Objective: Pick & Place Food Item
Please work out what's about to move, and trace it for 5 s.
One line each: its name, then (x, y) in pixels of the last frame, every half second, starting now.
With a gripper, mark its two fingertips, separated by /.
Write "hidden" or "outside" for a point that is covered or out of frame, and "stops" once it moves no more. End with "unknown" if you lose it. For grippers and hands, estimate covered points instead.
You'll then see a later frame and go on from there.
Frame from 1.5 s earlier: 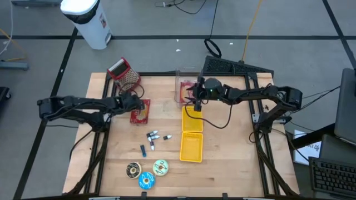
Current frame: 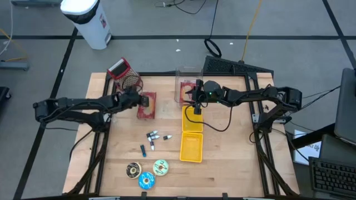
red snack packet: (147, 106) (155, 104) (162, 102) (164, 104) (165, 104) (165, 103) (164, 98) (172, 87) (183, 82) (188, 89) (189, 92)
robot's left gripper: (144, 96)/(144, 96) (152, 88)/(153, 88) (160, 93)/(161, 94) (162, 96)/(162, 96) (162, 97)/(162, 98) (162, 97)/(162, 98) (159, 89)/(163, 97) (147, 89)/(152, 99) (144, 87)/(149, 95) stops
robot's right gripper: (184, 100)/(185, 94) (180, 104)/(181, 97) (176, 102)/(177, 95) (171, 106)/(172, 100) (168, 102)/(168, 97) (168, 99)/(168, 98) (170, 93)/(170, 93) (175, 82)/(175, 82) (188, 73)/(188, 73) (189, 85)/(189, 85) (190, 86)/(191, 84)

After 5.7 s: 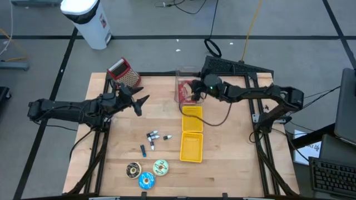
small blue flashlight: (143, 151) (143, 151) (143, 151) (142, 151) (141, 151) (144, 137) (166, 125) (182, 117) stops
robot's left gripper: (144, 88)/(149, 95) (153, 128)/(156, 135) (135, 147)/(142, 152) (134, 150)/(143, 153) (137, 151)/(140, 152) (142, 142)/(142, 142) (174, 122)/(174, 123) (184, 117)/(185, 117) stops
robot's right gripper: (187, 83)/(190, 75) (196, 99)/(199, 91) (200, 105)/(203, 97) (200, 110)/(202, 102) (200, 110)/(202, 102) (200, 110)/(202, 102) (200, 109)/(202, 101) (198, 117)/(198, 109) (189, 117)/(188, 110) (181, 119)/(180, 112) (180, 116)/(180, 115)

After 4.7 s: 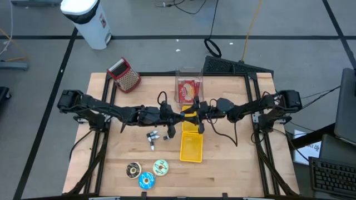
small blue flashlight: (182, 116) (183, 116) (191, 118) (192, 119) (190, 121) stops
robot's left gripper: (184, 117)/(185, 118) (183, 116)/(184, 122) (174, 113)/(177, 122) (174, 114)/(177, 122) (168, 123)/(170, 130) (146, 128)/(151, 135) (146, 133)/(145, 141) (147, 135)/(146, 141) (148, 137)/(148, 140) (149, 136)/(150, 140) (147, 131)/(147, 133)
robot's right gripper: (181, 117)/(180, 113) (180, 116)/(180, 114) (190, 119)/(190, 118) (191, 119)/(191, 115) stops

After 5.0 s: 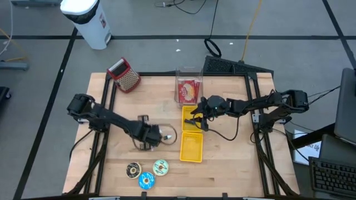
small white-capped bottle: hidden (167, 101) (174, 96) stops
small white-capped bottle: (158, 132) (175, 121) (179, 120) (180, 119) (181, 118) (182, 117) (184, 116) (189, 114) (193, 118) (195, 123) (195, 124)
small white-capped bottle: hidden (174, 126) (179, 126) stops
robot's left gripper: (147, 131)/(147, 133) (172, 119)/(172, 121) (178, 117)/(179, 119) (180, 116)/(180, 118) (180, 116)/(181, 118) (180, 116)/(181, 119) (179, 117)/(183, 124) (177, 116)/(181, 124) (167, 106)/(171, 112) (165, 91)/(170, 97) (172, 86)/(172, 86)
robot's right gripper: (190, 119)/(190, 114) (185, 121)/(185, 116) (184, 123)/(183, 115) (181, 120)/(182, 113) (181, 119)/(182, 115) (181, 118)/(182, 116) (183, 116)/(183, 114) (191, 114)/(192, 113) (191, 118)/(192, 113) stops

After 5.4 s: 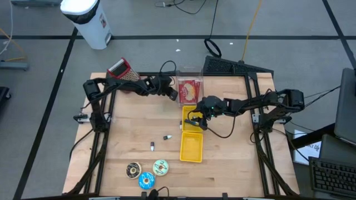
small white-capped bottle: hidden hidden hidden hidden (165, 99) hidden hidden hidden hidden (185, 131) (185, 132)
robot's left gripper: (174, 90)/(174, 90) (172, 94)/(172, 94) (170, 98)/(170, 98) (166, 91)/(166, 92) (162, 94)/(162, 99) (166, 96)/(165, 102) (163, 100)/(163, 103) (165, 100)/(165, 102) (176, 118)/(176, 120) (185, 130)/(185, 133) (188, 129)/(188, 131)
robot's right gripper: (191, 119)/(192, 112) (191, 119)/(192, 112) (191, 120)/(192, 113) (191, 121)/(192, 114) (191, 123)/(192, 116) (191, 123)/(192, 116) (191, 123)/(192, 116) (191, 123)/(192, 116) (187, 128)/(185, 120) (184, 136)/(182, 128) (184, 138)/(183, 132)

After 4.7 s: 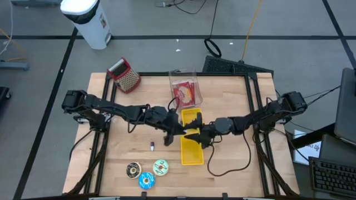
small white-capped bottle: (185, 131) (186, 132) (186, 131) (186, 126) (189, 122) (193, 119) (190, 119) stops
robot's left gripper: (186, 130)/(186, 132) (188, 130)/(188, 133) (188, 126)/(188, 131) (184, 124)/(184, 132) (177, 125)/(177, 132) (179, 121)/(179, 128) (182, 121)/(181, 128) (181, 119)/(182, 129) (181, 120)/(181, 129) (180, 122)/(180, 128) (177, 122)/(177, 124)
robot's right gripper: (184, 137)/(183, 129) (184, 137)/(183, 134) (185, 137)/(184, 136) (188, 128)/(188, 126) (190, 122)/(190, 120) (191, 122)/(191, 117) stops

